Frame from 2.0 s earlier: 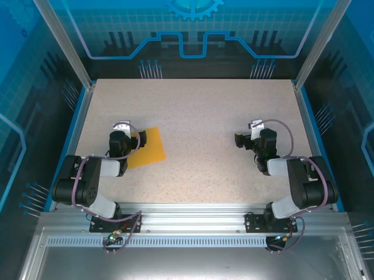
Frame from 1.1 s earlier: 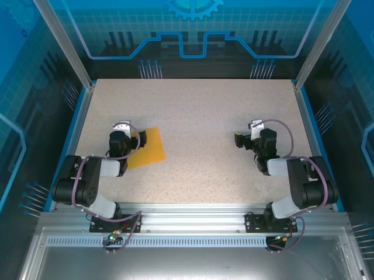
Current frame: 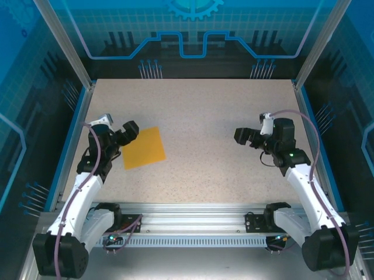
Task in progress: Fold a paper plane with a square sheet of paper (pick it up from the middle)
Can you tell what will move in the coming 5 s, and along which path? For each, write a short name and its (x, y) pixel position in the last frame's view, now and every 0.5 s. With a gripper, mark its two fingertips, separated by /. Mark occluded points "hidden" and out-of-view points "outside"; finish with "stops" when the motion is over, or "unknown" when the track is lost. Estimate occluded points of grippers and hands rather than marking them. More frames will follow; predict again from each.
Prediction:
orange square paper sheet: (141, 148) (141, 148) (142, 147) (158, 147) (187, 151) (187, 152) (187, 152) (189, 153) (196, 157) (208, 163) (206, 162)
robot's left gripper: (116, 133)/(133, 124) (137, 152)/(152, 143) (141, 158)/(158, 150) (158, 158)/(176, 153) (188, 164)/(206, 161) (160, 152)/(177, 145) (142, 156)/(159, 145) (139, 160)/(155, 149) (139, 162)/(154, 151) (148, 162)/(163, 153) (148, 162)/(164, 154)
robot's right gripper: (236, 131)/(253, 134) (215, 152)/(231, 153) (212, 154)/(229, 155) (217, 153)/(235, 156) (226, 147)/(245, 153) (200, 140)/(218, 142) (171, 142)/(187, 142) (167, 146)/(183, 146) (185, 152)/(200, 152) (201, 149)/(219, 149) (204, 154)/(221, 155)

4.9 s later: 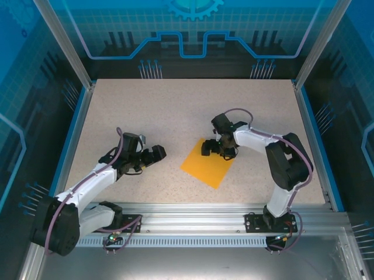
orange square paper sheet: (208, 163) (199, 159) (199, 159) (199, 159) (199, 159) (200, 159) (199, 158) (197, 154) (196, 150) (200, 159) (202, 161)
robot's left gripper: (148, 162)/(164, 154) (144, 160)/(161, 153) (138, 162)/(154, 156) (143, 165)/(159, 159) (146, 167)/(161, 160) (147, 167)/(162, 160) (147, 168)/(162, 161) (147, 168)/(162, 160) (150, 168)/(165, 160) (158, 169)/(173, 162) (156, 169)/(171, 161)
robot's right gripper: (205, 154)/(223, 156) (189, 148)/(205, 147) (189, 150)/(210, 147) (190, 156)/(211, 155) (188, 160)/(208, 159) (189, 162)/(208, 161) (192, 162)/(206, 160) (193, 157)/(199, 156) (195, 150)/(200, 151) (202, 161)/(207, 162) (205, 161)/(211, 163)

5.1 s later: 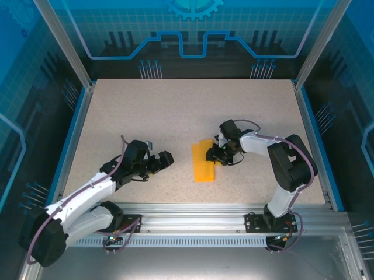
robot's left gripper: (157, 169)/(172, 160) (163, 163)/(178, 155) (167, 163)/(183, 155) (169, 163)/(185, 156) (172, 166)/(185, 160) (177, 164)/(183, 161) (182, 163)/(184, 162) (183, 163)/(184, 162) (180, 162)/(182, 161) stops
robot's right gripper: (207, 161)/(213, 163) (208, 161)/(214, 163) (209, 162)/(215, 164) (209, 162)/(216, 164) (208, 164)/(216, 166) (205, 162)/(216, 164) (202, 162)/(214, 164) (202, 163)/(215, 164) (203, 163)/(215, 164) (208, 162)/(222, 162) (204, 161)/(218, 161)

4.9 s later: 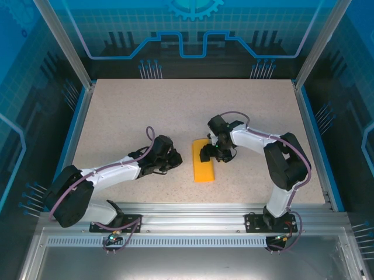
robot's left gripper: (179, 161)/(180, 160) (179, 161)/(180, 160) (179, 161)/(180, 160) (179, 160)/(181, 159) (179, 160)/(182, 159) (170, 158)/(173, 156) (151, 163)/(156, 159) (152, 163)/(158, 159) (154, 163)/(159, 159) (157, 163)/(162, 160) (159, 163)/(165, 159)

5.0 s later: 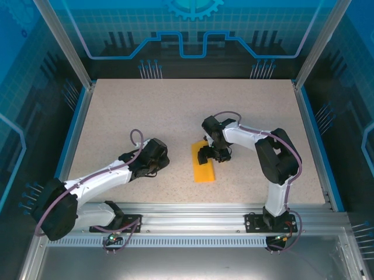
robot's left gripper: (159, 163)/(165, 159) (164, 162)/(170, 159) (169, 162)/(174, 159) (170, 162)/(175, 159) (184, 158)/(185, 158) (193, 158)/(193, 158) (194, 161)/(194, 161) stops
robot's right gripper: (203, 164)/(219, 162) (203, 164)/(219, 162) (203, 164)/(219, 162) (203, 164)/(219, 162) (203, 165)/(219, 162) (203, 165)/(219, 162) (203, 165)/(219, 163) (203, 164)/(219, 162) (207, 152)/(213, 153) (205, 158)/(208, 159) (209, 162)/(212, 163)

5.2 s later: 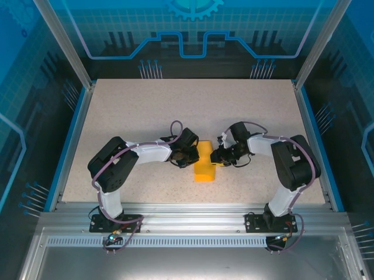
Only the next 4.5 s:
robot's right gripper: (210, 162)/(213, 163) (210, 170)/(213, 171) (208, 170)/(212, 171) (210, 177)/(213, 178) (210, 180)/(213, 181) (213, 159)/(216, 160) (209, 156)/(212, 158) (209, 147)/(212, 148) (210, 149)/(213, 150) (207, 141)/(211, 142)

